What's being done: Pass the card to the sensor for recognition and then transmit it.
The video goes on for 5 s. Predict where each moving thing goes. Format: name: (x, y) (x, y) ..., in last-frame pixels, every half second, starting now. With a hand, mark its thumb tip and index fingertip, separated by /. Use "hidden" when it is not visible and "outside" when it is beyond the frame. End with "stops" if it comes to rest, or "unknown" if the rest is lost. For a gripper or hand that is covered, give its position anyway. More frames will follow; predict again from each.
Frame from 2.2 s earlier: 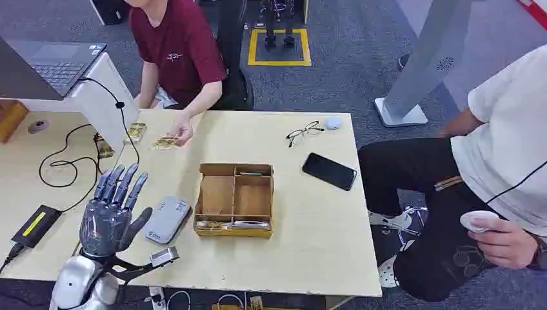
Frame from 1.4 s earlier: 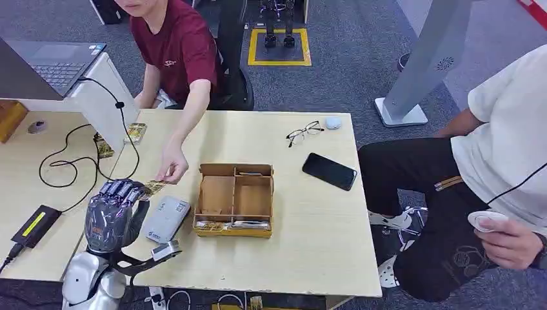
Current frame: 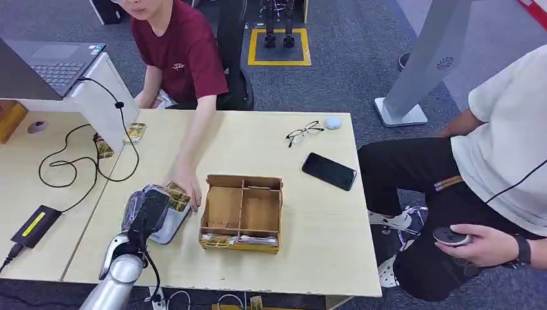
yellow picture card: (175, 197) (174, 209) (169, 210) (163, 203) (174, 183) (167, 158) (164, 151) (161, 144) (144, 131) (136, 130) (136, 130)
round white and gray device: (452, 236) (450, 244) (438, 246) (448, 220) (454, 190) (429, 194) (448, 193) (468, 191) (527, 172) (485, 174) (475, 173)
left robot hand: (168, 197)/(164, 188) (166, 206)/(162, 198) (162, 209)/(158, 200) (161, 204)/(156, 195) (163, 181)/(160, 173) (153, 155)/(155, 147) (144, 153)/(121, 133) (136, 150)/(87, 119) (183, 193)/(151, 147) (211, 250)/(208, 208) (220, 249)/(226, 209)
human hand on the left: (169, 186)/(193, 210) (166, 191)/(192, 204) (165, 191)/(194, 203) (166, 193)/(196, 203) (168, 183)/(195, 197) (169, 156)/(181, 175) (171, 151)/(176, 163) (174, 146)/(172, 151) (149, 126)/(145, 133) (139, 124)/(133, 133) (140, 125)/(135, 137)
human hand on the right: (451, 228)/(436, 244) (449, 235)/(434, 253) (436, 238)/(424, 255) (447, 213)/(430, 226) (452, 181)/(439, 193) (439, 188)/(419, 196) (454, 185)/(434, 194) (468, 182)/(450, 191) (527, 164)/(511, 167) (491, 168)/(474, 167) (480, 168)/(462, 168)

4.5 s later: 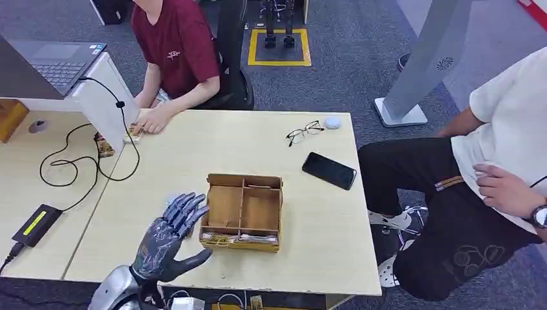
round white and gray device: (485, 174) (475, 173) (465, 173) (465, 173) (467, 174) (470, 174) (473, 173) (477, 171) (480, 170) (484, 173) (479, 178)
left robot hand: (211, 250)/(208, 208) (220, 249)/(226, 209) (229, 248)/(243, 210) (230, 246)/(244, 217) (230, 243)/(239, 225) (229, 241)/(235, 232) (230, 241)/(235, 235) (230, 240)/(236, 235) (228, 236)/(232, 231) (226, 236)/(232, 215) (223, 241)/(230, 200)
human hand on the left: (139, 124)/(133, 133) (140, 125)/(135, 137) (141, 125)/(136, 141) (158, 136)/(157, 148) (178, 149)/(181, 157) (199, 162)/(206, 166) (204, 172)/(212, 174) stops
human hand on the right: (491, 168)/(474, 167) (480, 168)/(462, 168) (470, 169)/(450, 169) (469, 169)/(450, 169) (471, 170)/(452, 170) (473, 170)/(455, 171) (477, 169)/(459, 170) (481, 168)/(463, 169) (484, 167)/(467, 168) (489, 169)/(470, 169) (483, 174)/(463, 174)

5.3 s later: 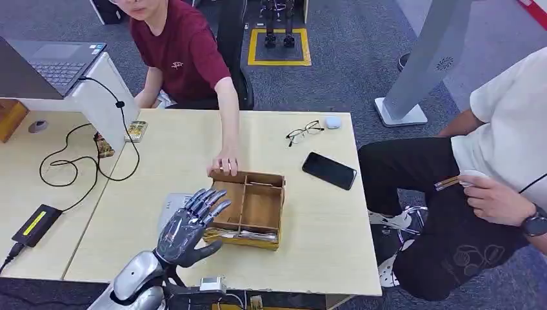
yellow picture card: (218, 233) (221, 234) (220, 232) (220, 232) (220, 233) (221, 232) (222, 232) (223, 233) (224, 233) (219, 227) (207, 207)
round white and gray device: (474, 181) (468, 183) (476, 180) (473, 180) (477, 179) (478, 178) (481, 176) (485, 175) (489, 173) (494, 169) (487, 169)
left robot hand: (221, 243)/(230, 202) (216, 241)/(227, 201) (216, 242)/(226, 203) (219, 245)/(229, 204) (219, 242)/(230, 206) (219, 235)/(225, 219) (218, 232)/(221, 227) (217, 233)/(221, 227) (217, 233)/(221, 227) (212, 225)/(216, 221) (202, 207)/(206, 201)
human hand on the left: (209, 174)/(216, 173) (210, 176)/(219, 175) (208, 173)/(218, 172) (209, 174)/(220, 173) (209, 175)/(221, 175) (211, 177)/(222, 178) (211, 179)/(222, 180) (210, 181)/(222, 183) (209, 183)/(221, 185) (205, 185)/(226, 185) (199, 179)/(213, 182)
human hand on the right: (479, 177)/(458, 177) (473, 180)/(452, 181) (480, 176)/(462, 176) (478, 176)/(457, 176) (481, 176)/(462, 176) (483, 175)/(464, 176) (486, 174)/(467, 175) (490, 173)/(471, 173) (493, 172)/(474, 172) (498, 169)/(480, 169) (492, 168)/(473, 169)

